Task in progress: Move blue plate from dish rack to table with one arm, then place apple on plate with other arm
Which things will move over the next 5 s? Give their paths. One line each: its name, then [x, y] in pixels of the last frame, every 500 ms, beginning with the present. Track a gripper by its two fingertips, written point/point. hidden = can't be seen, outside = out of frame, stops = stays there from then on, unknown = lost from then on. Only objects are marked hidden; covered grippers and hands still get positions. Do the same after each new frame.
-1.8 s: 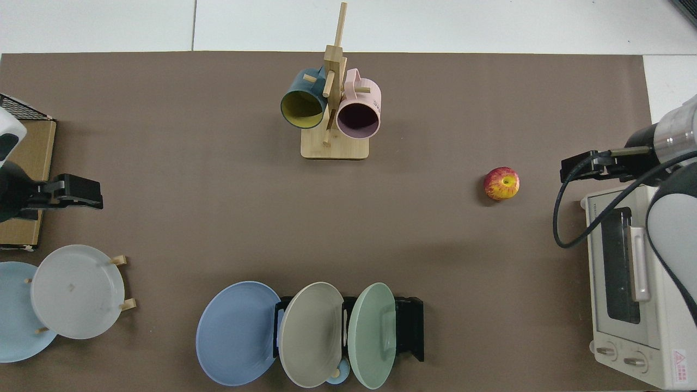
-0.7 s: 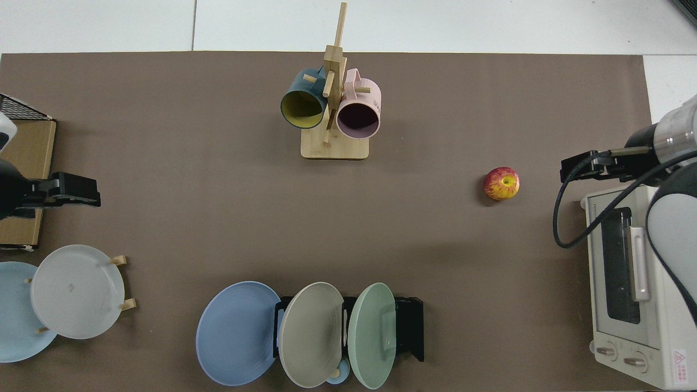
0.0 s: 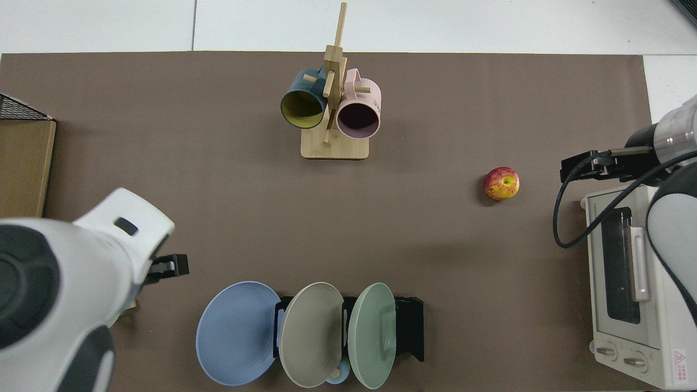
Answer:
blue plate: [239, 333] [239, 333] [239, 333] [239, 333] [239, 333] [239, 333] [237, 328] [215, 324] [200, 272] [237, 203] [292, 206]
robot's left gripper: [164, 263]/[96, 274] [203, 320]/[144, 334] [214, 326]/[160, 339] [222, 331]/[171, 339] [225, 330]/[177, 335] [214, 330]/[191, 332] [205, 326]/[200, 326] [177, 332]/[172, 332] [158, 290]/[154, 291] [190, 211]/[187, 212] [268, 215]/[265, 216]
robot's right gripper: [623, 176]/[568, 177] [623, 176]/[568, 177] [623, 176]/[568, 177] [623, 176]/[568, 177] [623, 176]/[568, 177] [621, 176]/[566, 177] [616, 171]/[562, 168] [564, 148]/[517, 146] [534, 150]/[493, 149] [518, 173]/[481, 173] [511, 187]/[484, 187]

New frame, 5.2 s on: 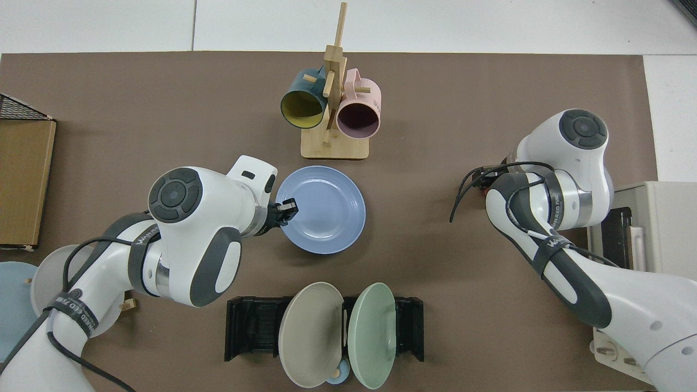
blue plate: [320, 209] [333, 227] stops
red and yellow apple: hidden [508, 180] [527, 173] [550, 172] [548, 179] [546, 182] [501, 195] [429, 215] [380, 226] hidden hidden
robot's left gripper: [285, 221]/[283, 222] [299, 238]/[296, 240] [304, 241]/[299, 243] [307, 234]/[270, 245] [210, 201]/[160, 216] [91, 213]/[29, 221] [102, 213]/[40, 219] [97, 212]/[35, 219] stops
robot's right gripper: [511, 187]/[484, 187] [517, 173]/[489, 173] [538, 167]/[507, 166] [565, 167]/[529, 166] [562, 177]/[527, 176] [561, 179]/[526, 179] [526, 184]/[490, 181] [448, 208]/[413, 204] [394, 222]/[360, 216] [351, 240]/[321, 235] [351, 249]/[323, 244]

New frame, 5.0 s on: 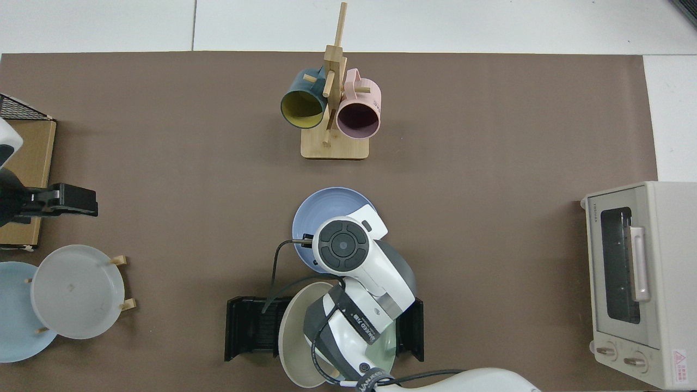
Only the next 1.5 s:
robot's right gripper: [351, 249]/[323, 244] [382, 215]/[341, 208] [504, 170]/[457, 164] [599, 179]/[548, 176]

